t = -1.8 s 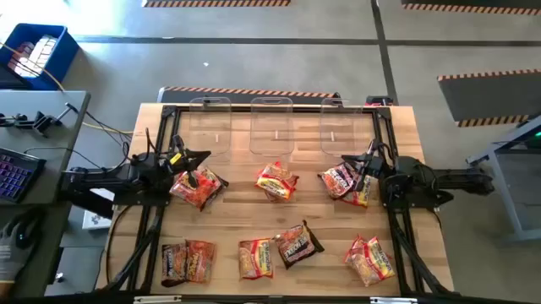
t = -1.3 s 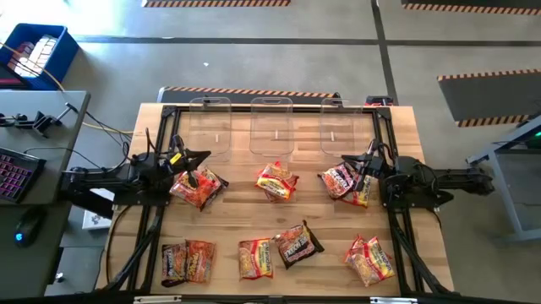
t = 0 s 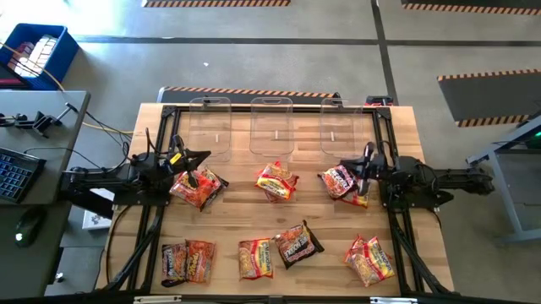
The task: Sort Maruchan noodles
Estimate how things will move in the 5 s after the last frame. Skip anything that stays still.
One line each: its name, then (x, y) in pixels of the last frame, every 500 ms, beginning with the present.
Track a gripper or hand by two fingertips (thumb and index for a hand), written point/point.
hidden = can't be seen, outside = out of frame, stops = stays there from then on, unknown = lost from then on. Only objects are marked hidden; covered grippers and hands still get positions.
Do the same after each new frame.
black noodle packet: (338, 181) (338, 181) (338, 181) (338, 181) (338, 181) (335, 181) (328, 179) (325, 181) (324, 184) stops
yellow and red noodle packet: (356, 188) (356, 188) (356, 188) (356, 188) (356, 188) (355, 188) (349, 186) (347, 184) stops
robot's right gripper: (340, 162)/(340, 162) (353, 151)/(353, 151) (341, 156)/(342, 154) (343, 178)/(354, 176) (347, 177)/(360, 177) (337, 178)/(349, 180) (333, 177)/(341, 179) (332, 179)/(333, 179) (329, 178)/(330, 177) (329, 189)/(339, 186) (324, 182)/(335, 182)

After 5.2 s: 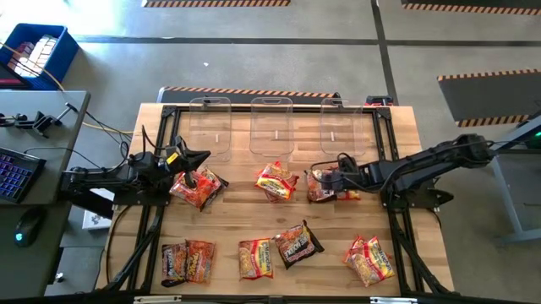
black noodle packet: (321, 185) (310, 186) (312, 186) (307, 187) (300, 187) (292, 187) (288, 189) (285, 191) stops
yellow and red noodle packet: (276, 181) (276, 181) (273, 181) (272, 181) (267, 181) (261, 181) (258, 181) (254, 181) stops
orange noodle packet: (278, 185) (278, 185) (276, 185) (274, 185) (270, 185) (264, 184) (260, 183) (257, 183) stops
robot's right gripper: (323, 181)/(334, 182) (315, 181)/(324, 182) (317, 190)/(328, 188) (315, 191)/(324, 190) (297, 186)/(305, 185) (296, 185)/(304, 186) (295, 188)/(299, 188) (295, 192)/(295, 192) (288, 182)/(288, 182) (296, 199)/(304, 197) (291, 191)/(300, 193)

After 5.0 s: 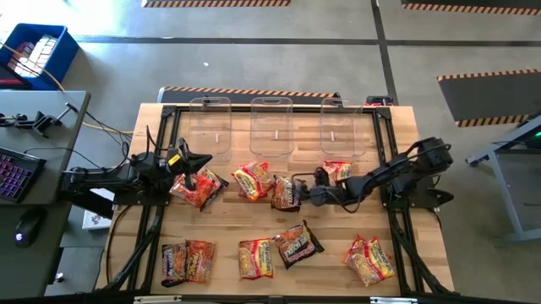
black noodle packet: (286, 193) (276, 193) (279, 190) (299, 164) (336, 101) (338, 107) (337, 114) stops
yellow and red noodle packet: (337, 178) (329, 181) stops
hand on the right: outside outside outside outside outside (362, 294)/(385, 281) (354, 285)/(377, 274) (356, 290)/(387, 276) (357, 292)/(392, 278) outside outside
robot's left gripper: (212, 157)/(212, 157) (213, 157)/(213, 157) (213, 157)/(213, 157) (213, 158)/(213, 158) (213, 157)/(213, 157) (212, 156)/(212, 156) (212, 154)/(212, 154) (212, 154)/(212, 154) (213, 155)/(213, 155) (221, 165)/(221, 166) (231, 182)/(231, 187)
robot's right gripper: (291, 191)/(300, 193) (277, 190)/(284, 190) (280, 193)/(280, 193) (307, 153)/(307, 153) (339, 98)/(339, 97) (342, 107)/(342, 107) (340, 115)/(339, 112) (343, 110)/(342, 101) (344, 103)/(346, 97) (317, 131)/(317, 130) (311, 146)/(311, 146)

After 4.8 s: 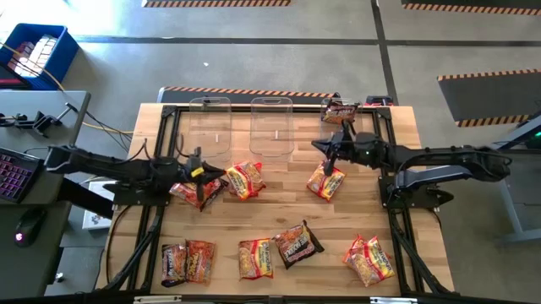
yellow and red noodle packet: (243, 180) (244, 180) (245, 180) (247, 179) (250, 177) (258, 177) (263, 176) (260, 175) (255, 175) (250, 175) (247, 171)
robot's left gripper: (226, 173)/(226, 175) (236, 186)/(236, 196) (242, 189)/(241, 199) (246, 190)/(244, 199) (252, 196)/(252, 196) (263, 193)/(263, 193) (268, 188)/(268, 188) (268, 187)/(268, 187) (255, 178)/(255, 182) (247, 174)/(247, 185) (249, 169)/(251, 183)
robot's right gripper: (312, 142)/(312, 142) (310, 147)/(310, 147) (310, 148)/(310, 148) (310, 148)/(310, 148) (310, 149)/(310, 149) (298, 177)/(299, 167) (275, 192)/(274, 177) (266, 192)/(264, 179) (263, 187)/(262, 182) (257, 183)/(257, 177) (254, 180)/(254, 175)

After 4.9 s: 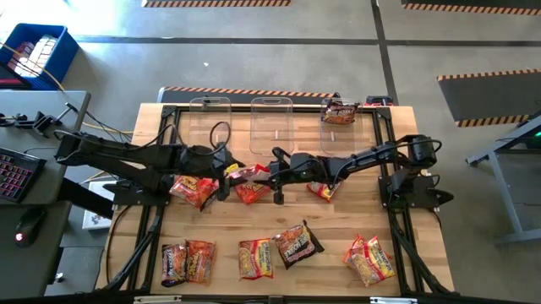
yellow and red noodle packet: (247, 172) (250, 164) (253, 151) (258, 121) (270, 107) stops
hand on the left: outside outside outside outside (252, 280)/(246, 263) (251, 272)/(245, 254) (252, 270)/(246, 252) (251, 267)/(244, 249) (250, 264)/(243, 246) (251, 272)/(242, 255) (251, 283)/(241, 267)
robot's left gripper: (246, 167)/(248, 180) (253, 170)/(253, 178) (248, 146)/(248, 151) (258, 117)/(258, 121) (272, 104)/(271, 108) (266, 107)/(266, 110) (268, 106)/(267, 113) (269, 101)/(268, 108) (269, 90)/(269, 97) (277, 90)/(277, 93) (290, 86)/(290, 86)
robot's right gripper: (254, 180)/(254, 175) (254, 177)/(254, 171) (274, 158)/(277, 148) (301, 155)/(302, 154) (302, 157)/(302, 157) (301, 157)/(301, 157) (301, 158)/(301, 158) stops

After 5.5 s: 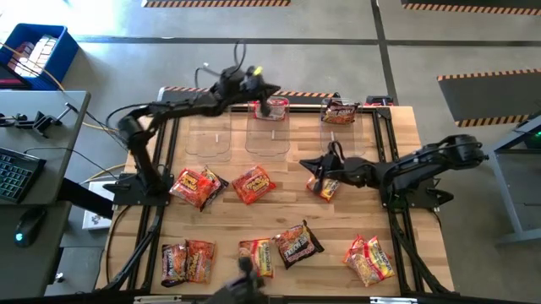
orange noodle packet: (200, 261) (200, 261) (200, 261) (200, 261) (200, 261) (200, 261) (200, 260) (211, 252) (220, 241) (221, 238) (222, 235)
black noodle packet: (176, 264) (176, 264) (176, 264) (176, 264) (176, 264) (176, 264) (176, 264) (182, 261) (186, 258) (186, 258) hidden
robot's left gripper: (280, 90)/(280, 90) (258, 134)/(258, 134) (262, 166)/(262, 166) (254, 181)/(254, 181) (245, 194)/(245, 194) (225, 216)/(225, 216) (210, 255)/(210, 256) (223, 237)/(223, 237) (228, 225)/(228, 226) (213, 246)/(211, 256) (216, 244)/(217, 255)
robot's right gripper: (299, 162)/(299, 162) (292, 182)/(292, 182) (295, 178)/(295, 178) (296, 182)/(296, 181) (297, 174)/(297, 174) (293, 171)/(293, 171) stops

